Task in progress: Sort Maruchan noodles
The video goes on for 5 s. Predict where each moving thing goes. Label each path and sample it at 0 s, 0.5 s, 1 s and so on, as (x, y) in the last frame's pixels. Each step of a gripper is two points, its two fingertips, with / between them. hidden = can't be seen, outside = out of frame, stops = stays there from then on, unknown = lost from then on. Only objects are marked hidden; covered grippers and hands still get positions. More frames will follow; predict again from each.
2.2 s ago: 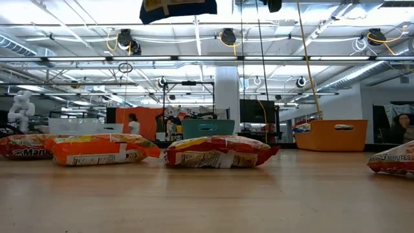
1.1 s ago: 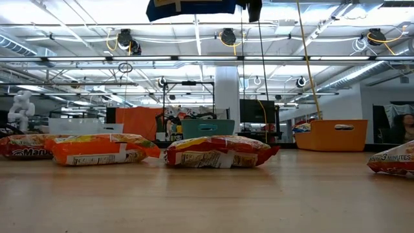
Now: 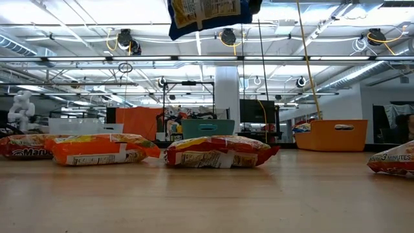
blue noodle packet: (211, 12) (235, 29) (258, 46) (282, 63) (302, 76) (321, 88) (341, 100) (339, 106) (332, 113) (328, 120) (328, 120)
robot's left gripper: outside (142, 2)/outside (121, 6)/outside (116, 14)/(119, 6) (118, 17)/(120, 10) (121, 21)/(124, 16) (123, 23)/(127, 19) (122, 24)/(126, 20) (122, 24)/(125, 19) (120, 27)/(122, 20) (117, 33)/(118, 26)
robot's right gripper: outside outside/(205, 3) (237, 30)/(242, 32) (270, 47)/(276, 45) (292, 68)/(297, 64) (317, 80)/(322, 75) (323, 92)/(328, 86) (321, 96)/(327, 88) (301, 99)/(315, 89) (298, 104)/(309, 98) (305, 107)/(308, 106)

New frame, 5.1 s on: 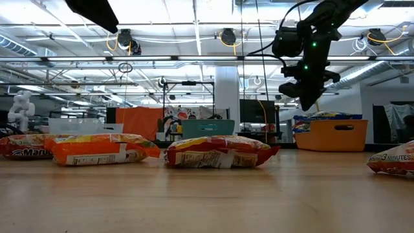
robot's left gripper: (117, 33)/(118, 26) (117, 33)/(116, 27) (117, 33)/(116, 27) (117, 33)/(116, 27) (117, 33)/(116, 27) (127, 27)/(128, 19) (136, 23)/(135, 16) (139, 27)/(138, 21) (133, 30)/(131, 22) (123, 29)/(120, 20) (119, 25)/(115, 13)
robot's right gripper: (306, 106)/(307, 106) (308, 113)/(309, 113) (307, 115)/(307, 115) (295, 111)/(295, 111) (272, 92)/(272, 92) (275, 104)/(278, 107) (271, 139)/(274, 136) (264, 163)/(269, 157) (262, 156)/(267, 151) (255, 152)/(261, 147) (251, 159)/(257, 154)

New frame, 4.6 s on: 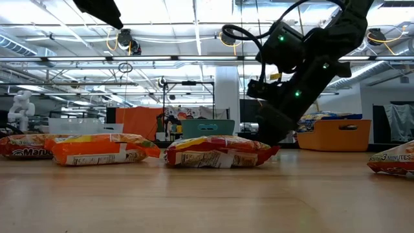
orange chicken noodle packet: (222, 146) (220, 146) (220, 136) (231, 124) (265, 116) (276, 132) (287, 148) (285, 148) (284, 148) (283, 148) (276, 144)
robot's left gripper: (122, 29)/(120, 18) (119, 25)/(115, 13) (119, 25)/(115, 14) (125, 27)/(124, 18) (134, 44)/(134, 42) (141, 62)/(141, 59) (144, 60)/(144, 58) (144, 59)/(144, 57) (144, 59)/(144, 57) (148, 57)/(149, 54) (151, 56)/(151, 53)
robot's right gripper: (253, 152)/(259, 148) (252, 158)/(256, 155) (255, 150)/(255, 150) (249, 98)/(249, 98) (254, 52)/(254, 52) (264, 51)/(264, 52) (303, 98)/(304, 100) (319, 135)/(318, 134) (327, 159)/(326, 158) (327, 164)/(325, 163) (311, 151)/(311, 151)

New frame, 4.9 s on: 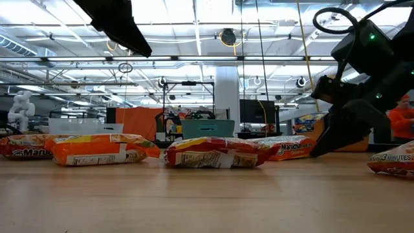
orange chicken noodle packet: (281, 148) (263, 134) (249, 122) (246, 120) (246, 121) (246, 122) (246, 121) (242, 116) (231, 100) (220, 84) (212, 74)
robot's left gripper: (150, 56)/(151, 53) (159, 46)/(159, 42) (161, 51)/(158, 50) (180, 81)/(185, 91) (208, 103)/(219, 116) (218, 113)/(227, 123) (225, 118)/(228, 122) (226, 118)/(228, 121) (221, 82)/(222, 83) (205, 70)/(206, 70) (197, 72)/(199, 71)
robot's right gripper: (315, 155)/(314, 154) (291, 127)/(291, 127) (268, 104)/(268, 104) (265, 99)/(265, 99) (265, 103)/(265, 103) (265, 98)/(265, 98) (268, 99)/(268, 99) (268, 99)/(269, 100) (274, 34)/(273, 47) outside/(292, 7) (292, 9)/(292, 14)

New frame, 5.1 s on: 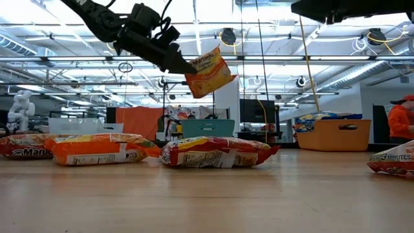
orange chicken noodle packet: (210, 72) (209, 63) (211, 49) (211, 73) (210, 98) (211, 110) (209, 120) (208, 129) stops
robot's left gripper: (195, 72)/(197, 72) (195, 64)/(197, 63) (196, 50)/(198, 49) (195, 72)/(197, 71) (198, 97)/(200, 97) (195, 103)/(196, 104) (193, 107)/(194, 107) (191, 109)/(193, 109) (192, 113)/(195, 111) (188, 99)/(192, 100) (176, 94)/(174, 94)
robot's right gripper: (293, 5)/(293, 8) outside outside outside outside outside outside outside outside outside (290, 11)/(289, 19)

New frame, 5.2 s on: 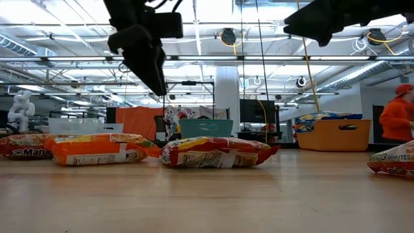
robot's left gripper: (164, 94)/(160, 95) (139, 117)/(145, 118) (119, 134)/(131, 134) (125, 134)/(138, 133) (119, 155)/(132, 153) (122, 156)/(127, 155) (153, 130)/(153, 130) (166, 113)/(166, 113) (130, 116)/(128, 114) (85, 129)/(78, 132) (78, 155)/(66, 163)
robot's right gripper: (286, 19)/(286, 27) (301, 8)/(294, 23) outside/(307, 12) outside outside outside outside outside outside/(291, 8) stops

